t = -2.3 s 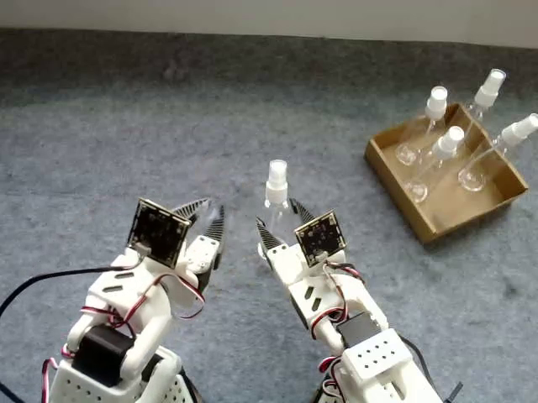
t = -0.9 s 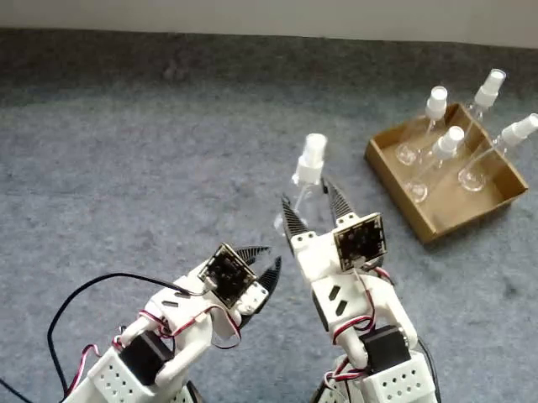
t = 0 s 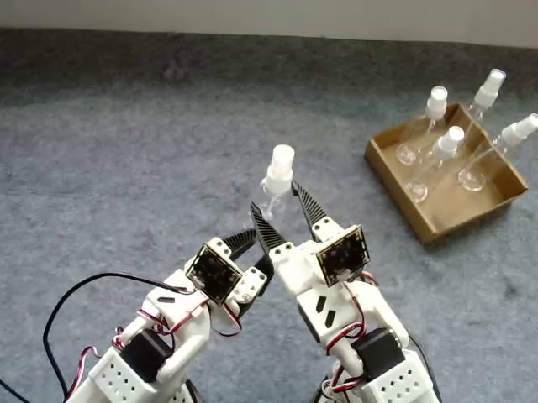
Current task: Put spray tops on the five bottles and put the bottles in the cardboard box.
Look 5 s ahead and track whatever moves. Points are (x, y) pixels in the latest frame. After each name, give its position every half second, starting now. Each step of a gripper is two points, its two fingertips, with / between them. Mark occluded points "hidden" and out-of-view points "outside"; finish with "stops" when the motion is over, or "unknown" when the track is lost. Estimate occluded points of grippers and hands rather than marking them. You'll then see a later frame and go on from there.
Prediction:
clear spray bottle with white top: (271, 191) (270, 194) (270, 193) (271, 193) (272, 192) (273, 191) (347, 192) (420, 193) (479, 192) (481, 185) (482, 179)
left gripper: (259, 229)/(273, 244) (259, 228)/(273, 244) (256, 229)/(267, 240) (247, 226)/(258, 235) (238, 223)/(249, 230) (229, 220)/(240, 225) stops
right gripper: (251, 201)/(293, 180) (250, 203)/(294, 183) (250, 203)/(294, 183) (250, 202)/(293, 182) (250, 201)/(292, 181) (250, 201)/(291, 181) (325, 196)/(363, 187) (399, 192)/(434, 193) (459, 187)/(492, 196) (460, 180)/(494, 190) (462, 173)/(496, 183)

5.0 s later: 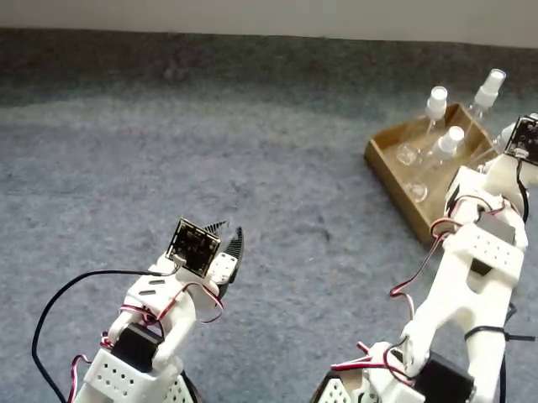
clear spray bottle with white top: (482, 179) (471, 172) (464, 168) (464, 167) (465, 166) (470, 168) (475, 173) stops
left gripper: (229, 220)/(240, 225) (229, 220)/(240, 225) (229, 220)/(240, 225) (229, 220)/(240, 225) (229, 220)/(240, 225) (229, 220)/(240, 225) (229, 220)/(240, 225) (225, 219)/(238, 224) (194, 213)/(210, 216) (129, 203)/(143, 204) (125, 206)/(137, 206)
right gripper: (462, 173)/(496, 183) (453, 170)/(487, 179) (447, 171)/(483, 178) (444, 171)/(488, 178) (444, 169)/(496, 179) (450, 168)/(506, 179) (459, 166)/(517, 178) (463, 164)/(526, 176) (458, 171)/(527, 177) (457, 186)/(529, 196) (458, 192)/(530, 204)

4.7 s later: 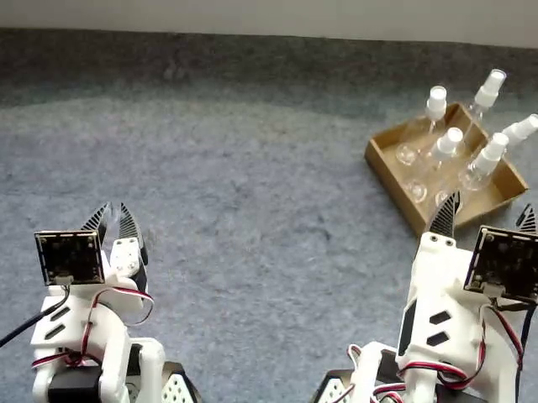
left gripper: (110, 201)/(122, 202) (134, 208)/(146, 209) (144, 227)/(155, 228) (153, 246)/(164, 248) (158, 266)/(169, 269) (156, 287)/(166, 289) (147, 293)/(158, 294) (145, 294)/(155, 294) stops
right gripper: (458, 191)/(530, 203) (458, 192)/(530, 204) (456, 194)/(528, 206) (454, 196)/(525, 208) (450, 198)/(520, 210) (446, 200)/(515, 214) (441, 207)/(510, 218) (420, 228)/(488, 232) (399, 249)/(467, 247) (374, 239)/(412, 238) (361, 239)/(367, 238)

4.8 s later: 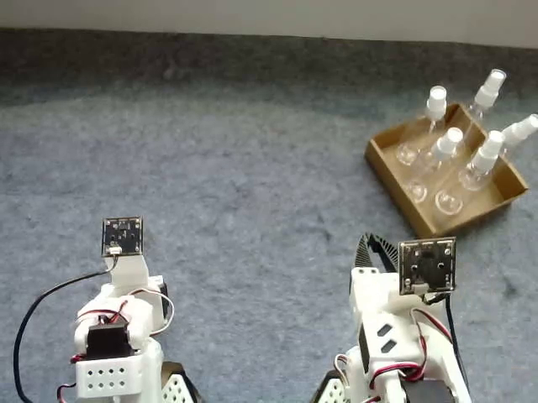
right gripper: (366, 233)/(372, 233) (355, 247)/(361, 246) (355, 266)/(362, 265) (355, 286)/(363, 285) (359, 290)/(367, 289) (363, 290)/(372, 290) (368, 290)/(377, 291) stops

